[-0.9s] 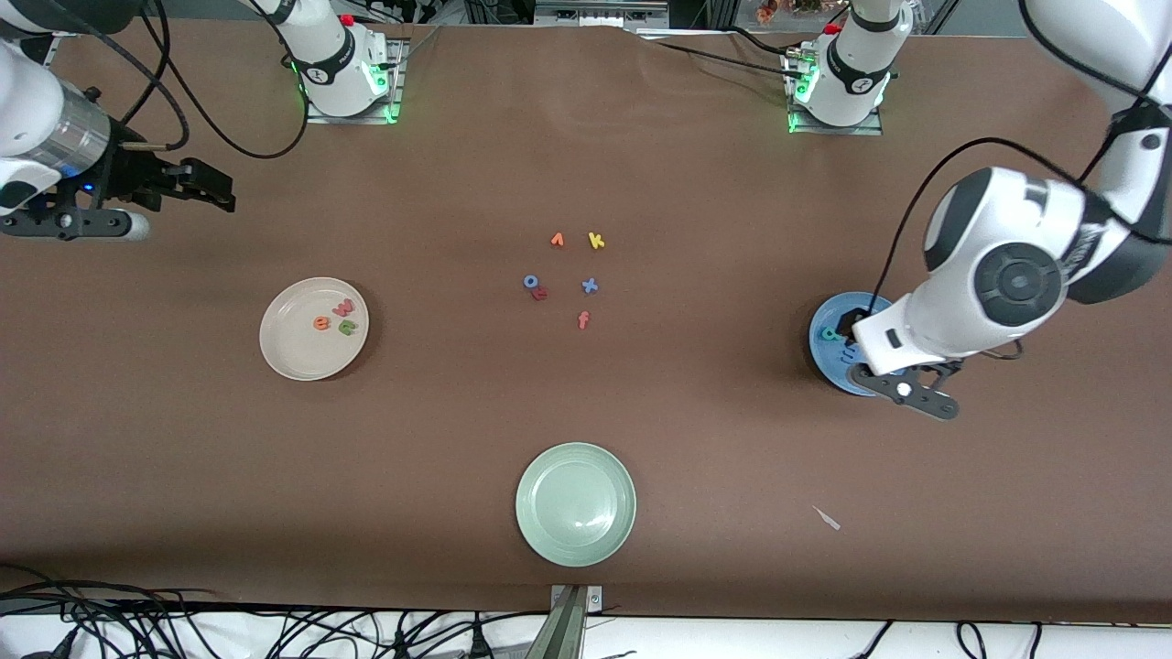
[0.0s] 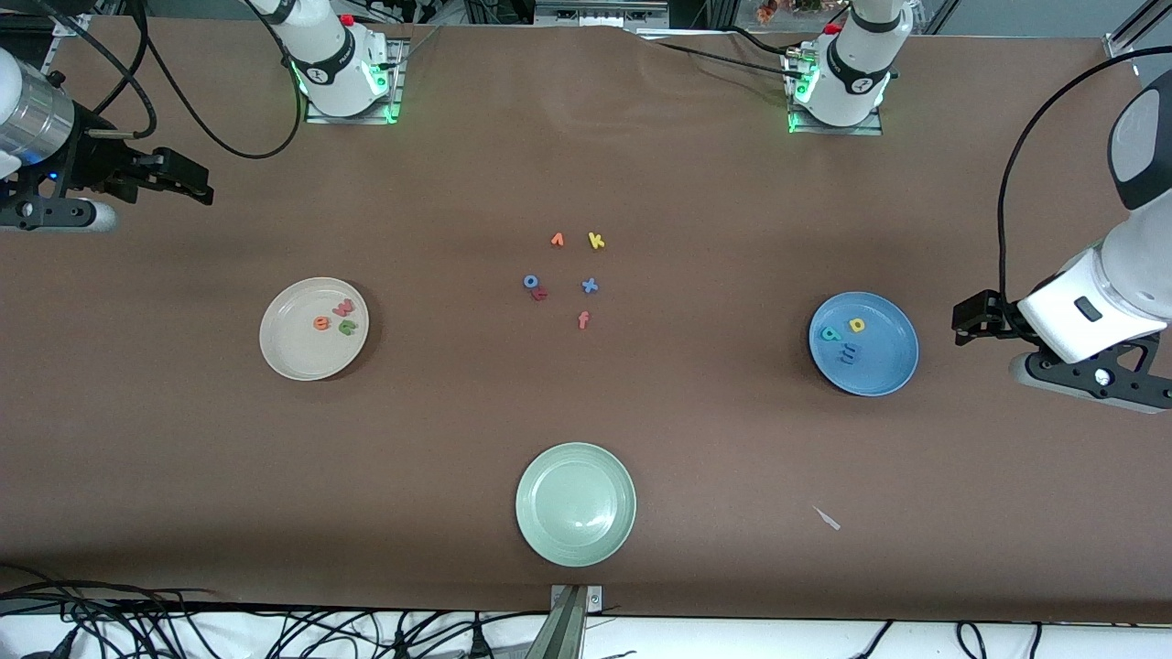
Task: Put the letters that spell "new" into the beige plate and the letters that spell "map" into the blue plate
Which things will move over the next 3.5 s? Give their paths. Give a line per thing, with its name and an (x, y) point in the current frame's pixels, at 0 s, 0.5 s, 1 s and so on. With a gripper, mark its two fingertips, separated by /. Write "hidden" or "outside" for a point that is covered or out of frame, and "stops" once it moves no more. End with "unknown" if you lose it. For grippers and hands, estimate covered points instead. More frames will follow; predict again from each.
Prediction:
robot's left gripper: (958, 337)/(1036, 355) (967, 316)/(1042, 329) (980, 267)/(1054, 275) (988, 237)/(1063, 243) (975, 231)/(1050, 239) stops

